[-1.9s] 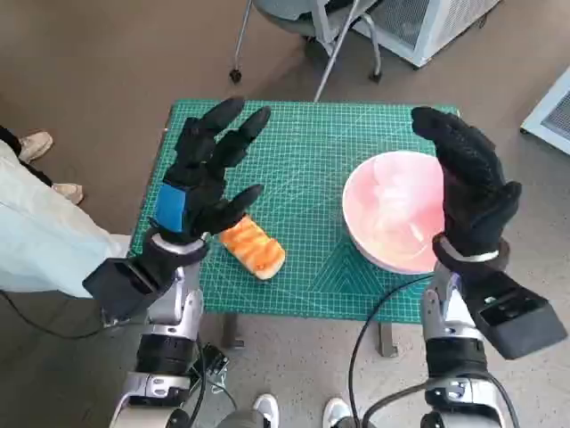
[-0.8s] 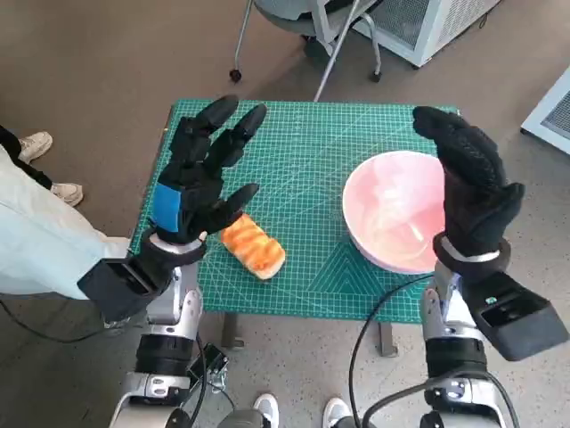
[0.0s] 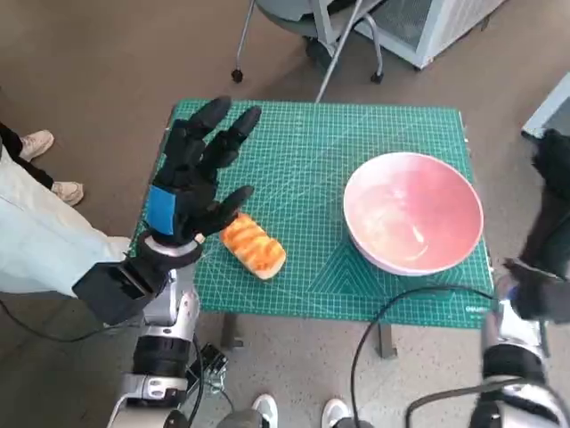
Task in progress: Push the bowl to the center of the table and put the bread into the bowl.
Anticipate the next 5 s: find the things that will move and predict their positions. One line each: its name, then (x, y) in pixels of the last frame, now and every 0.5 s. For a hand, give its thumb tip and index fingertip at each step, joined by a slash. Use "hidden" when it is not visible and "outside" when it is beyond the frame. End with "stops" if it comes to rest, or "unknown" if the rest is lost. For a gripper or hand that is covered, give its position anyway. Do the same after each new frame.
pink bowl: (412, 212) (412, 212) (412, 212) (381, 206) (350, 199) (339, 196) stops
left robot hand: (251, 189)/(258, 109) (248, 192)/(255, 112) (238, 196)/(241, 116) (230, 202)/(232, 123) (222, 208)/(223, 130) (222, 223)/(222, 146) (223, 236)/(230, 166) (223, 244)/(246, 188) (223, 253)/(262, 209) (227, 256)/(271, 222) (234, 255)/(275, 229)
right robot hand: (568, 200)/(550, 133) (559, 197)/(524, 176) (517, 199)/(485, 185) (497, 173)/(462, 161) (477, 146)/(439, 137) (479, 124)/(438, 115) (487, 116)/(437, 100) (495, 128)/(426, 95) (503, 139)/(416, 89) (507, 147)/(412, 90) (503, 153)/(409, 95)

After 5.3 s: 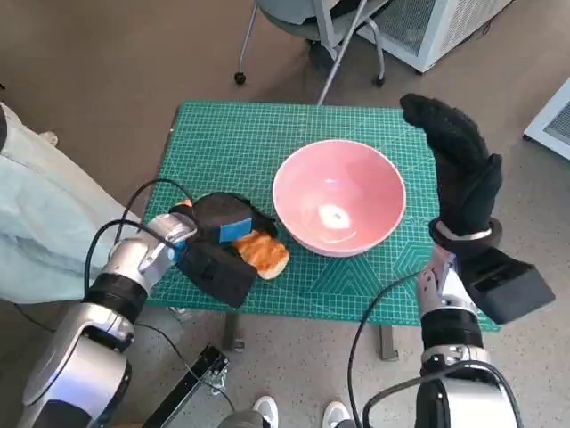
long striped bread: (256, 247) (273, 217) (290, 188) (305, 168) (313, 188) (322, 209) stops
left robot hand: (238, 253)/(276, 234) (252, 223)/(296, 198) (266, 192)/(317, 162) (280, 170)/(335, 135) (291, 182)/(344, 143) (302, 194)/(353, 151) (253, 182)/(299, 118) (167, 201)/(201, 140) (171, 212)/(206, 157) (175, 224)/(210, 174) (178, 229)/(214, 185)
right robot hand: (497, 157)/(403, 99) (497, 157)/(404, 100) (498, 157)/(405, 101) (499, 157)/(406, 102) (502, 160)/(409, 103) (506, 162)/(411, 103) (511, 166)/(417, 104) (513, 164)/(419, 102) (512, 162)/(417, 101) stops

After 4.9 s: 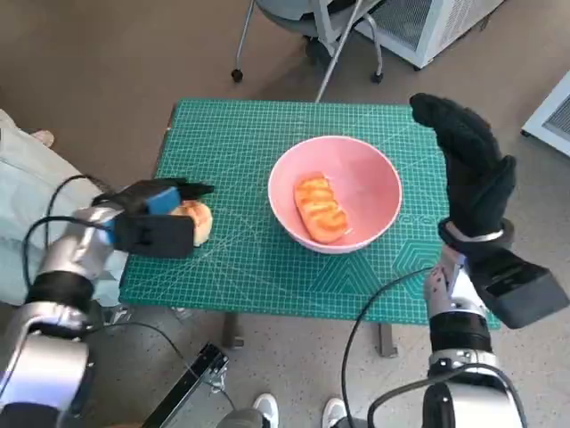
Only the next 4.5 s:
round bread bun: (186, 223) (188, 202) (190, 180) (247, 121) (301, 145) (335, 194) (355, 202) stops
left robot hand: (178, 233)/(214, 188) (178, 214)/(213, 174) (178, 195)/(212, 160) (237, 144)/(274, 97) (289, 158)/(335, 107) (320, 190)/(371, 131) (329, 174)/(364, 88) (294, 139)/(296, 40) (257, 137)/(248, 44) (257, 141)/(246, 44)
right robot hand: (511, 158)/(413, 99) (516, 160)/(419, 99) (520, 163)/(426, 100) (513, 163)/(418, 102) (513, 163)/(418, 101) (517, 163)/(421, 99) (526, 163)/(428, 95) (534, 154)/(432, 80) (520, 130)/(416, 58) (508, 124)/(401, 53)

